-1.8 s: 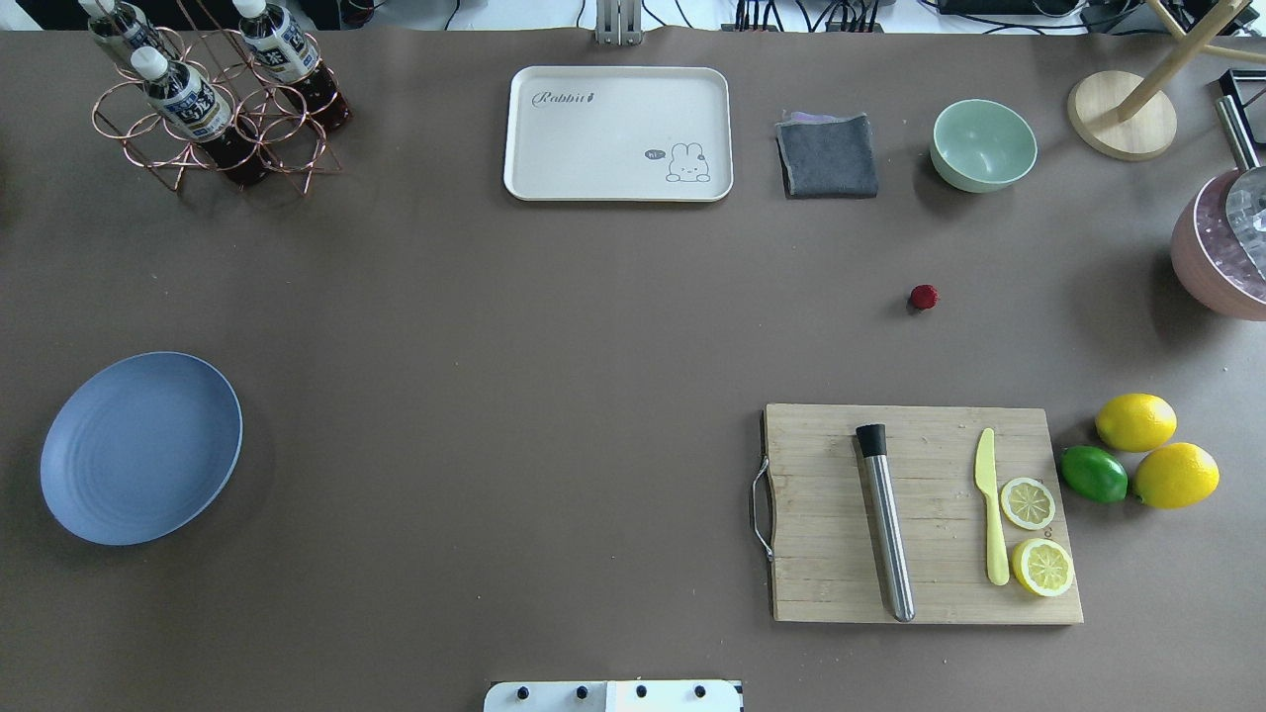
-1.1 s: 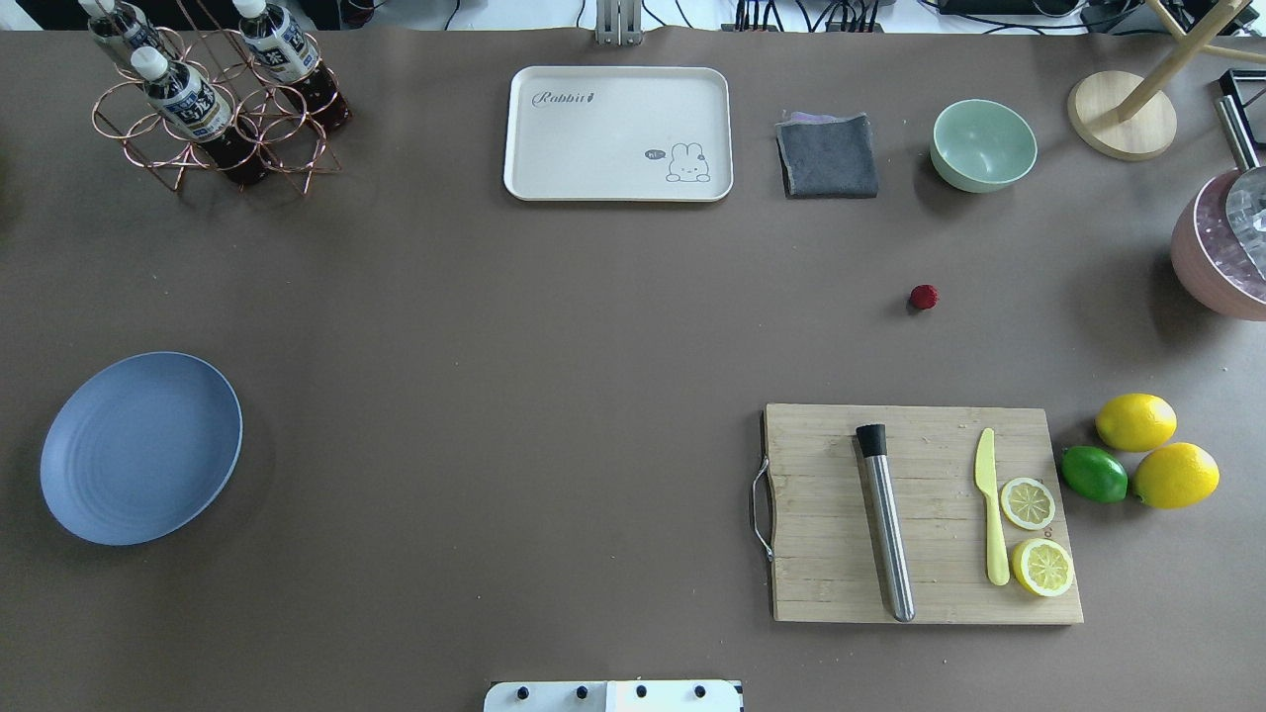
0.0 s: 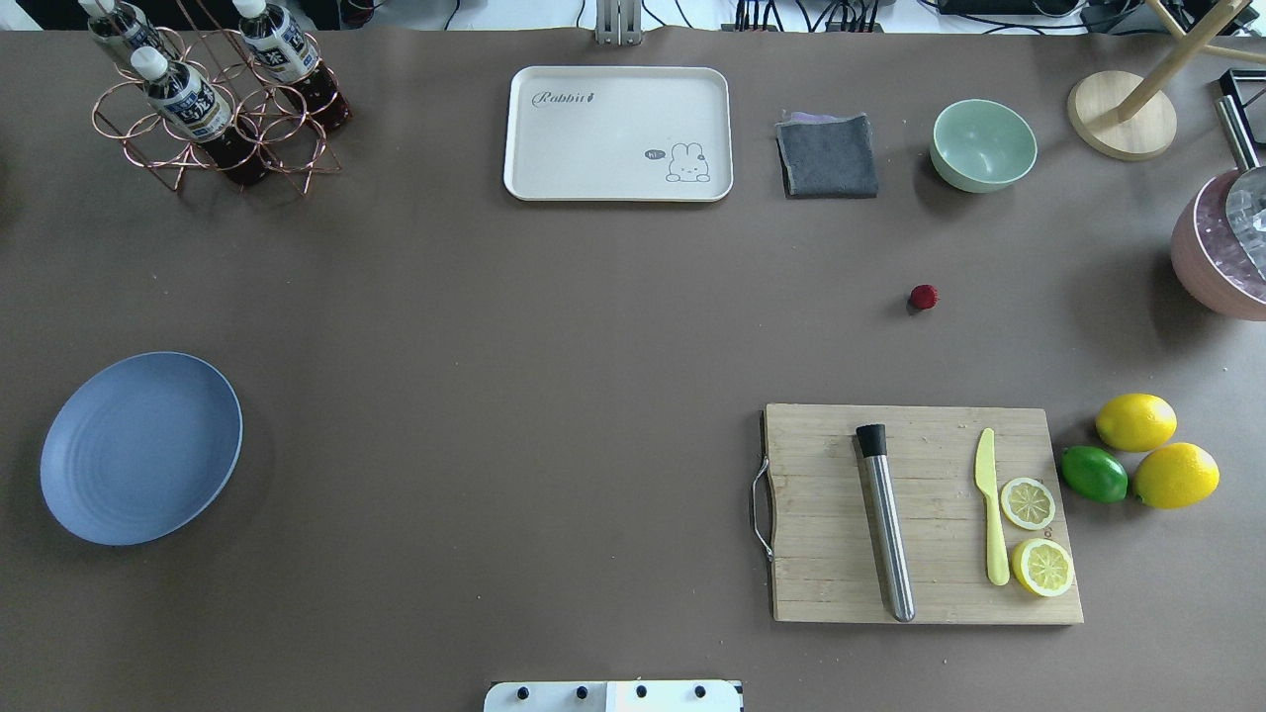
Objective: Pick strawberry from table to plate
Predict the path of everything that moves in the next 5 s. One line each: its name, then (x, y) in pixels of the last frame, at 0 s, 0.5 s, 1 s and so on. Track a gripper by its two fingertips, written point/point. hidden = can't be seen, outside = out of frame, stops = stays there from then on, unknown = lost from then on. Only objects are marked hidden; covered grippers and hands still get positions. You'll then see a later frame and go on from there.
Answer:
blue round plate: (142, 449) (142, 449) (142, 449) (142, 449) (142, 449) (194, 428) (284, 391) (373, 354) (600, 384) (625, 393) (636, 393)
robot's left gripper: outside outside outside/(54, 391) (24, 404)/(78, 412) (42, 417)/(87, 424) (71, 423)/(85, 425) (128, 388)/(131, 388) (318, 346)/(321, 345) (508, 391)/(511, 391) (541, 404)/(544, 404) (547, 404)/(551, 403)
robot's right gripper: outside outside outside outside outside outside outside outside outside (1119, 228)/(1184, 215) (969, 239)/(1037, 227)

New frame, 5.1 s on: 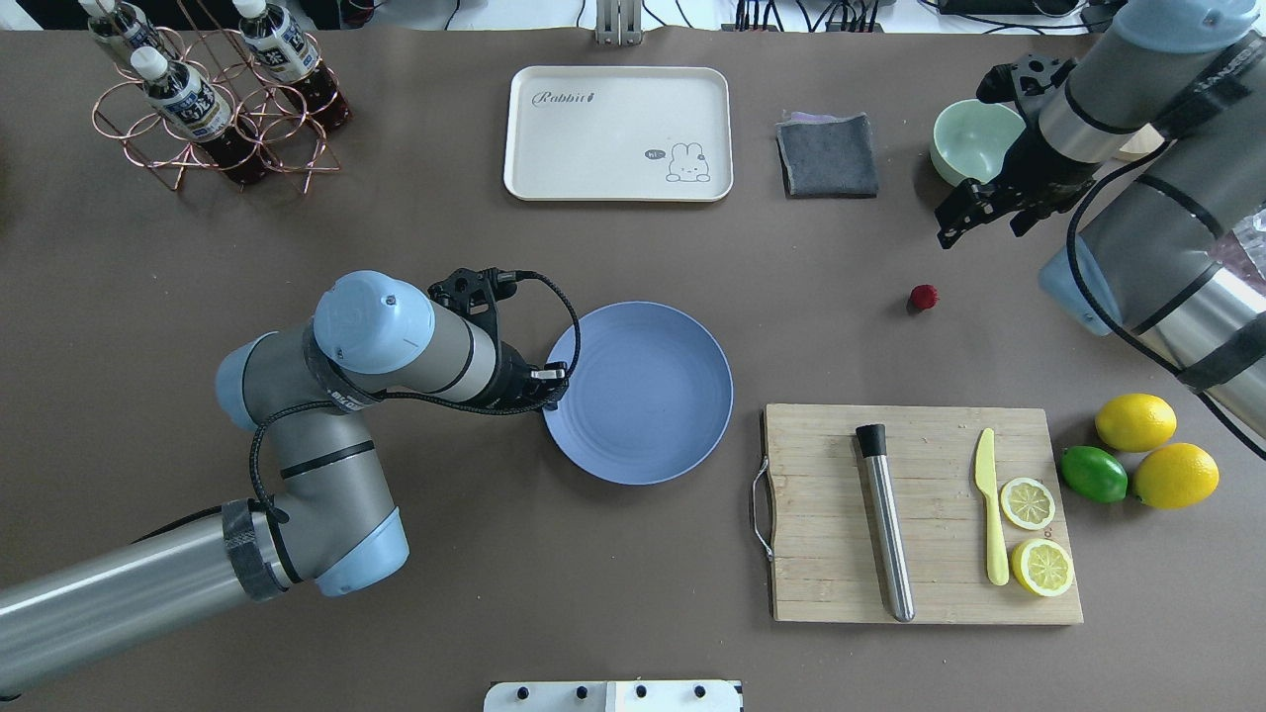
small red strawberry: (922, 299) (922, 299) (922, 299) (925, 299) (867, 292) (784, 328) (697, 372) (632, 400) stops
robot's left gripper: (545, 404)/(552, 403) (520, 395)/(579, 382) (498, 372)/(565, 353) (491, 365)/(557, 346) (467, 343)/(533, 321) (384, 307)/(448, 292) (347, 300)/(410, 287) (342, 303)/(404, 290) (314, 287)/(378, 275) (146, 239)/(216, 243) outside
robot's right gripper: (945, 243)/(1012, 231) (901, 263)/(959, 254) (906, 288)/(957, 278) (909, 298)/(946, 291) (869, 291)/(892, 287) (714, 340)/(738, 340) (636, 392)/(661, 393) (623, 397)/(656, 397) (641, 356)/(713, 360) (842, 250)/(915, 247) (1092, 224)/(1160, 205)

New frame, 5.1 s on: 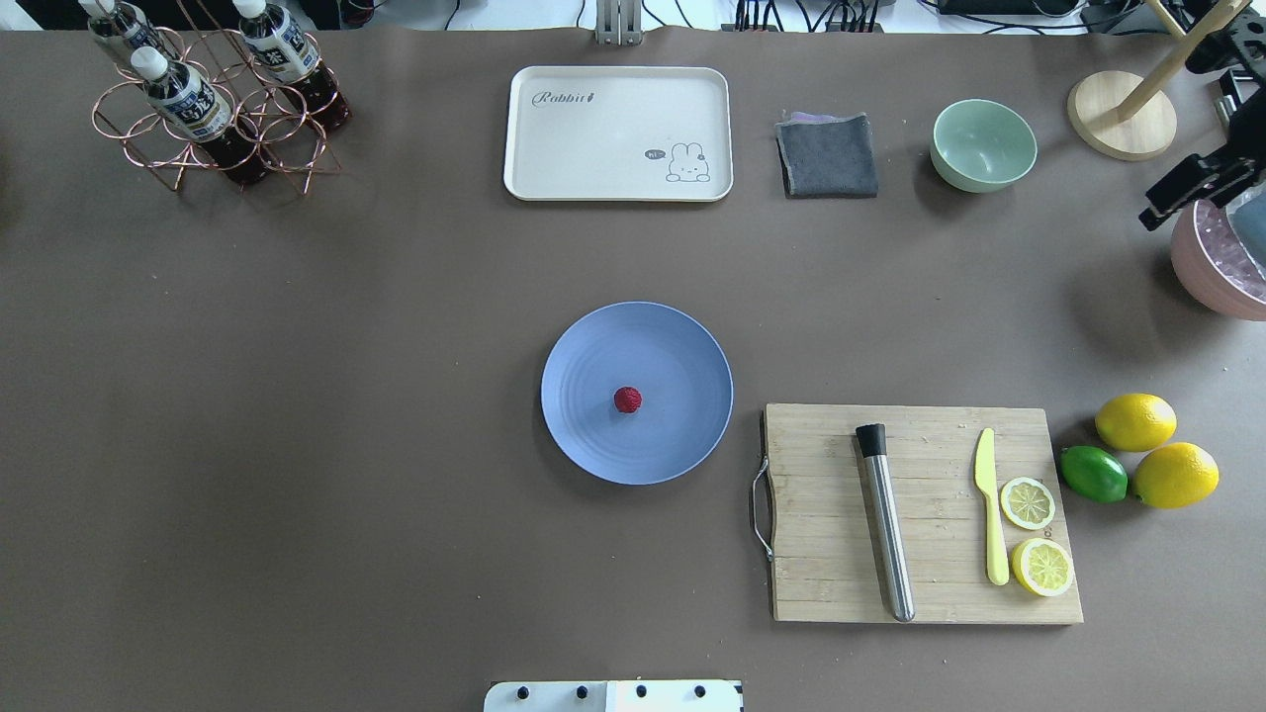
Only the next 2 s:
robot's right gripper: (1146, 226)/(1212, 205) outside outside stops

